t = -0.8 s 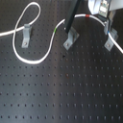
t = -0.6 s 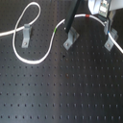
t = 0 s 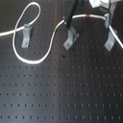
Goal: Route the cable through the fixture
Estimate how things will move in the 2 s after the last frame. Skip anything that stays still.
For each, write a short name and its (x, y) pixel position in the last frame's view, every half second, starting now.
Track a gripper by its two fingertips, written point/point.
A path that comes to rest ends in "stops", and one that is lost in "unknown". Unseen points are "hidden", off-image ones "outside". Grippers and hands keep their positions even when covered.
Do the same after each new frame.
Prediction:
robot gripper: (107, 27)/(110, 26) (109, 27)/(111, 26) (107, 28)/(109, 27) (105, 29)/(108, 27) (104, 30)/(106, 28)

